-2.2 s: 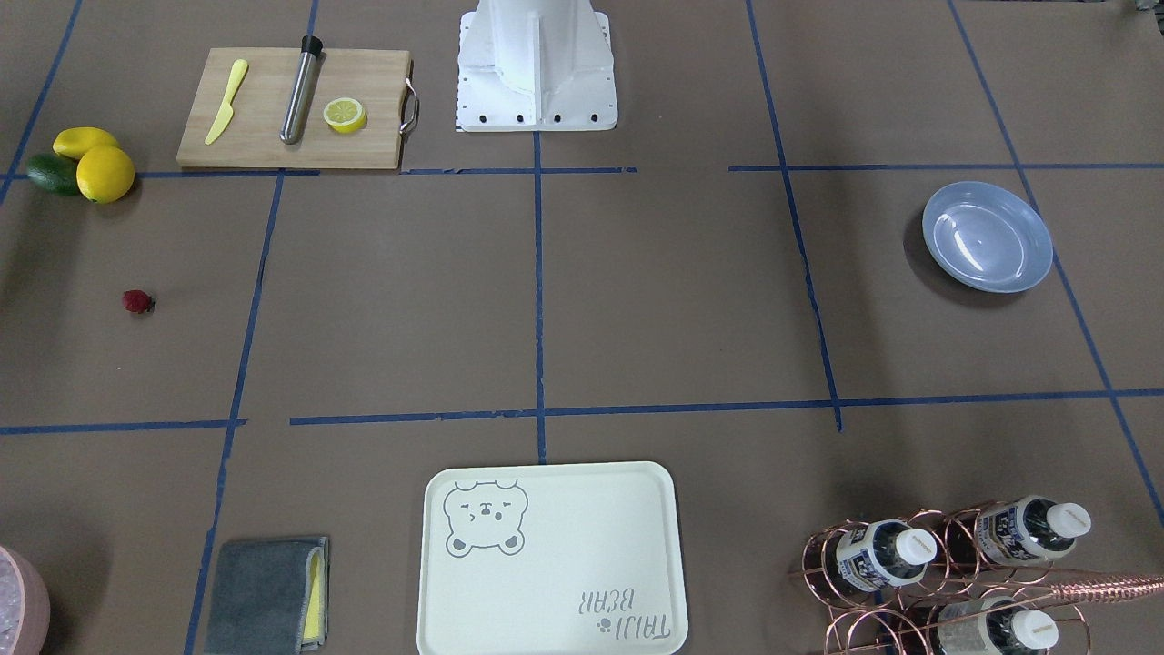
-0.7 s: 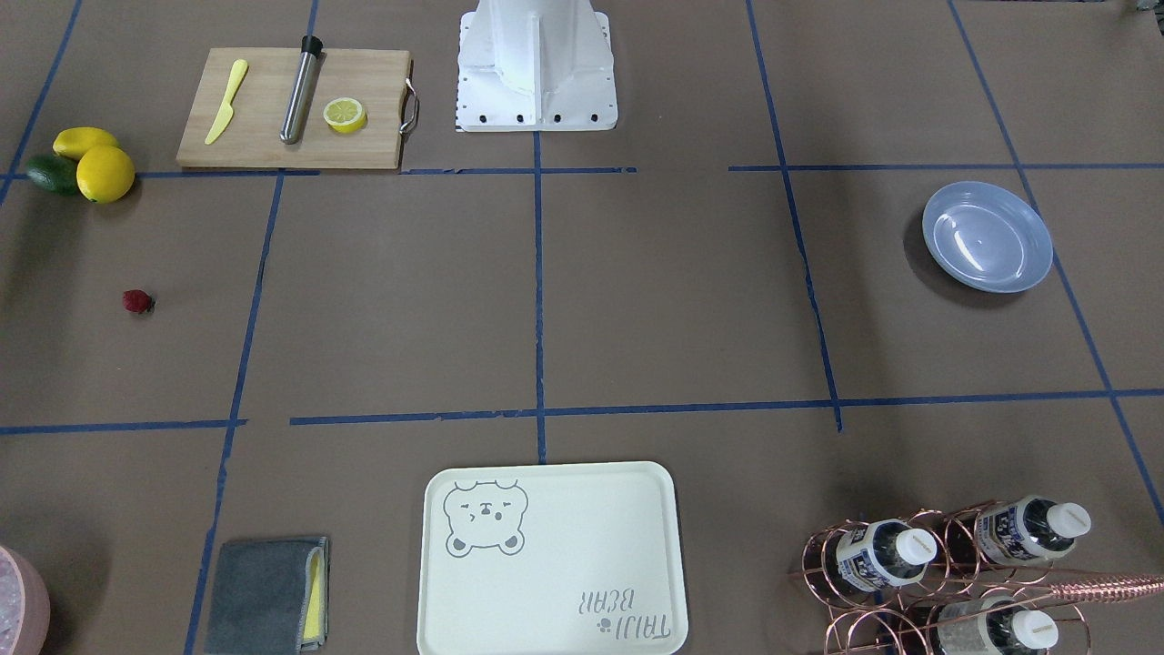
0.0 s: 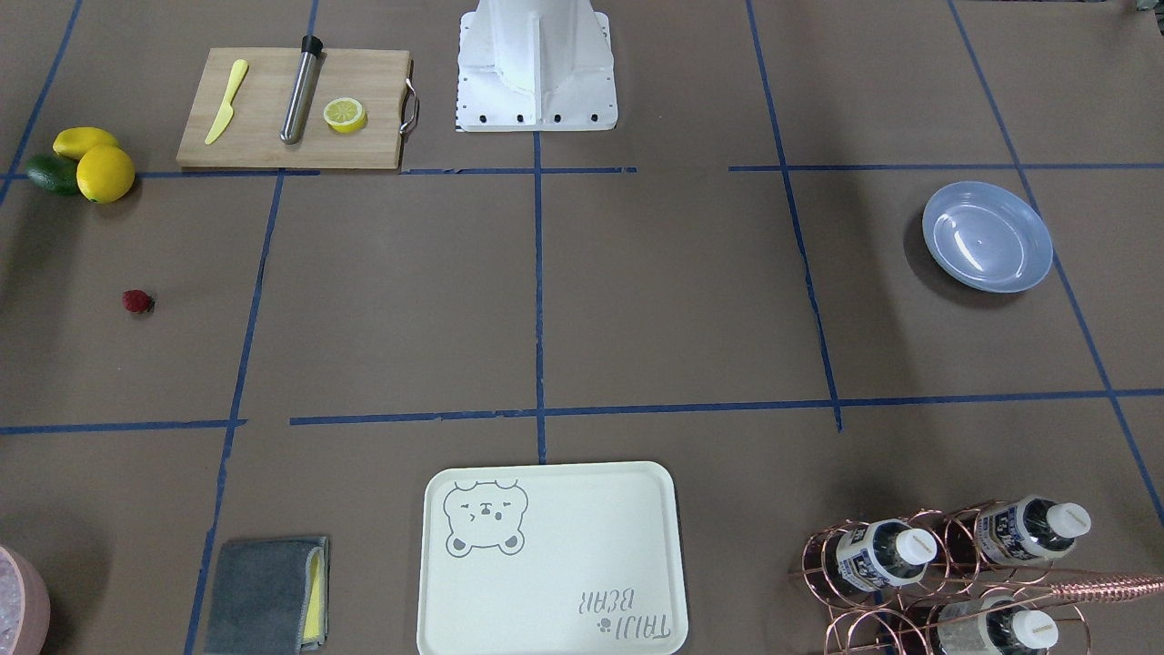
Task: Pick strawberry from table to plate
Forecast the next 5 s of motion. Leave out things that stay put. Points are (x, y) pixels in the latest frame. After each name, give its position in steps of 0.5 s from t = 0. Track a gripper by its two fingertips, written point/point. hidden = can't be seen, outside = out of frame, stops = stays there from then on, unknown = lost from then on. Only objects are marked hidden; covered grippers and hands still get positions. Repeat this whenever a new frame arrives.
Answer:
blue plate: (988, 237) (988, 237) (988, 237) (987, 237) (975, 237) (963, 237) (922, 242) (826, 260) (612, 276) (557, 277) (541, 277)
robot's left gripper: outside outside/(1124, 238) (1144, 261)/(1091, 241) (1081, 269)/(1039, 258) (1061, 267)/(1023, 257) (1039, 265)/(1024, 260) (995, 253)/(991, 251) (908, 275)/(905, 274) (679, 293)/(677, 292) (615, 293)/(612, 292) (603, 289)/(601, 288)

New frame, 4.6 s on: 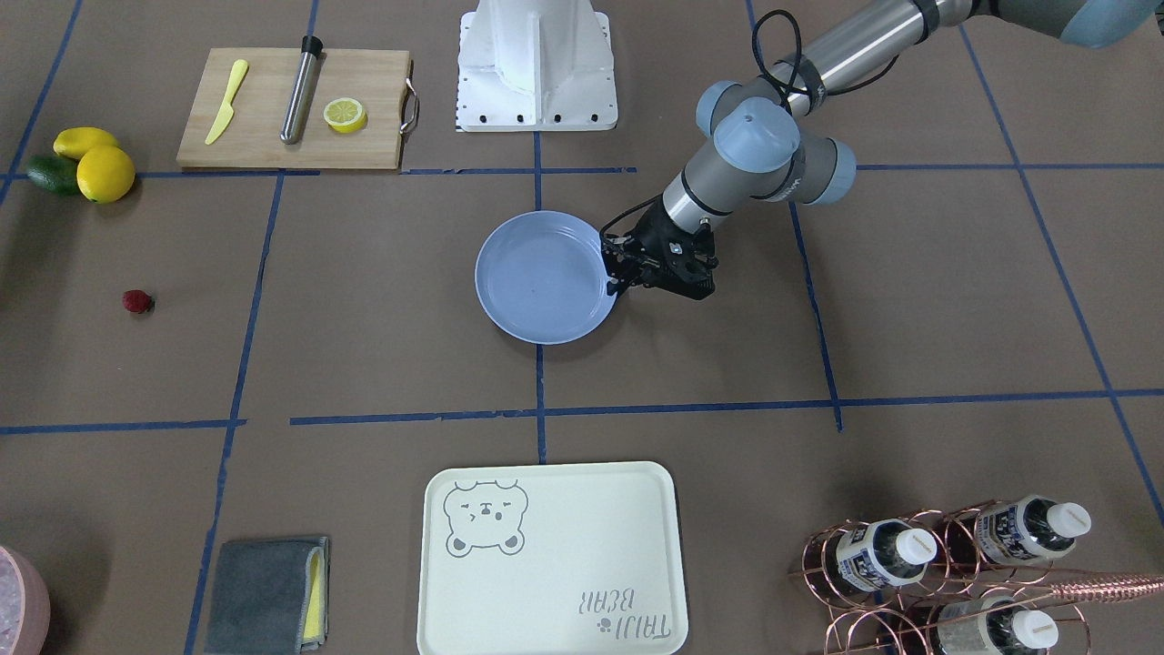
robot's left gripper: (612, 292)/(610, 291) (603, 289)/(599, 288) (614, 292)/(589, 283) (725, 321)/(666, 296) (1012, 350)/(934, 318) outside outside outside stops
robot's right gripper: outside outside outside outside outside outside outside (97, 250)/(20, 265) (143, 273)/(72, 283) (165, 293)/(97, 305) (162, 300)/(106, 310)

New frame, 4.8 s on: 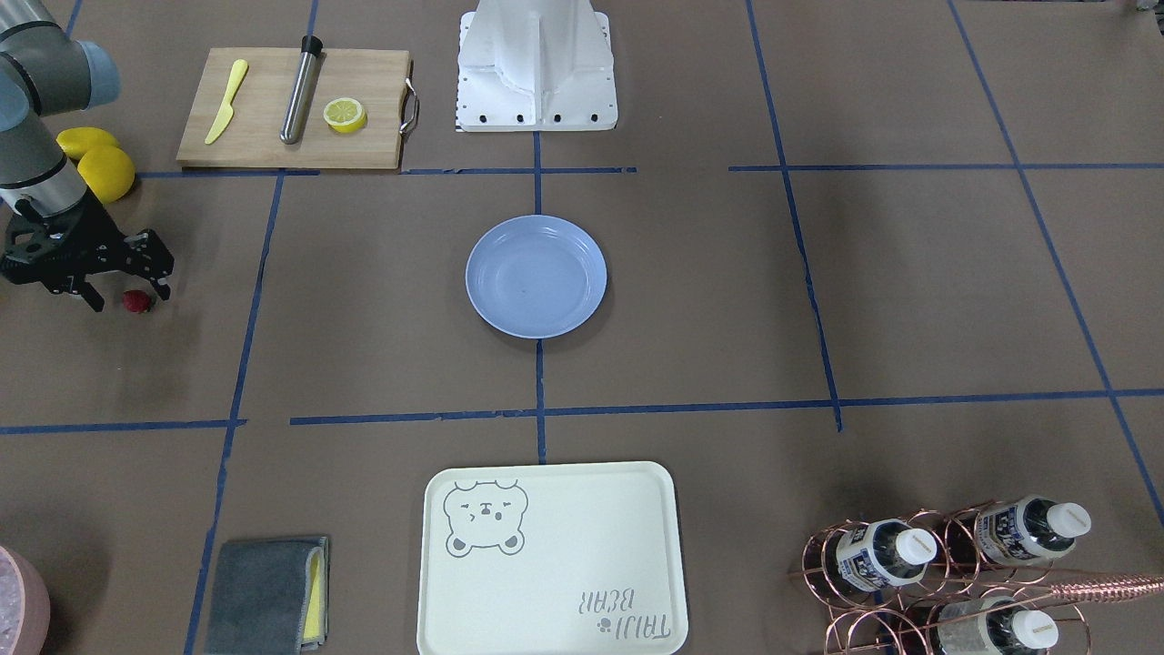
red strawberry: (136, 300) (136, 300) (136, 300) (207, 303) (284, 306) (376, 298) (480, 281) (536, 272) stops
robot's right gripper: (165, 296)/(101, 307) (158, 302)/(108, 311) (153, 306)/(117, 312) (167, 312)/(143, 317) (265, 320)/(242, 324) (414, 294)/(391, 295) (524, 280)/(502, 279) (547, 279)/(526, 278) (545, 280)/(524, 279) (568, 272)/(510, 270) (429, 283)/(350, 290)

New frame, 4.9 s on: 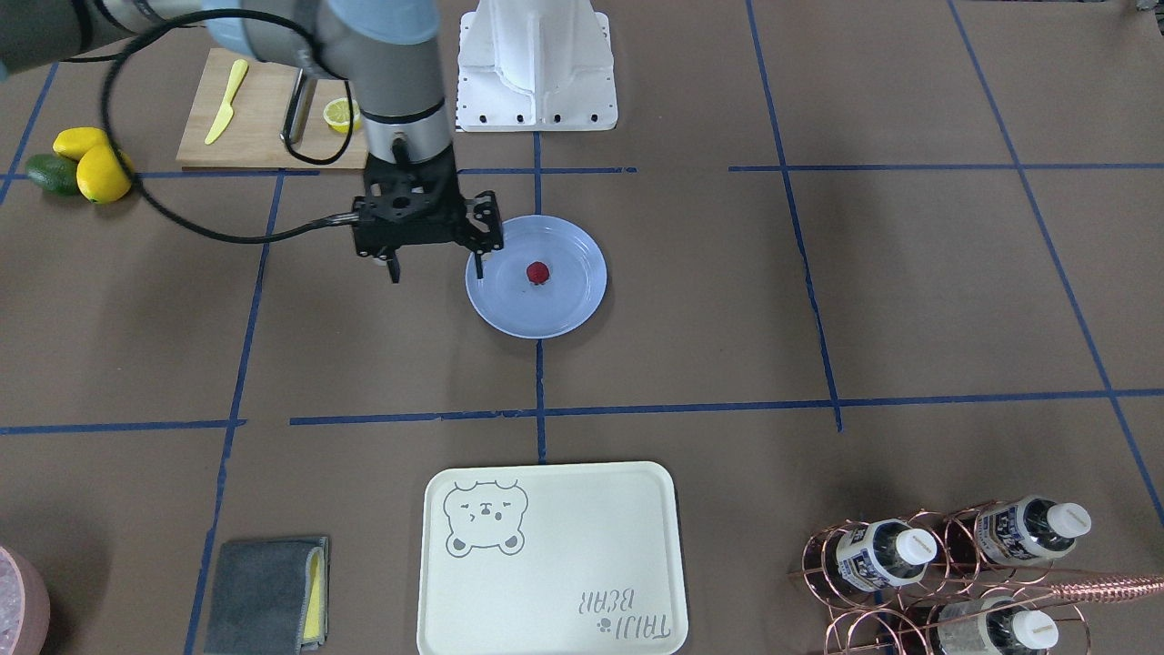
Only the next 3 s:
robot's right gripper: (478, 274)/(402, 279) (76, 310)/outside outside outside stops

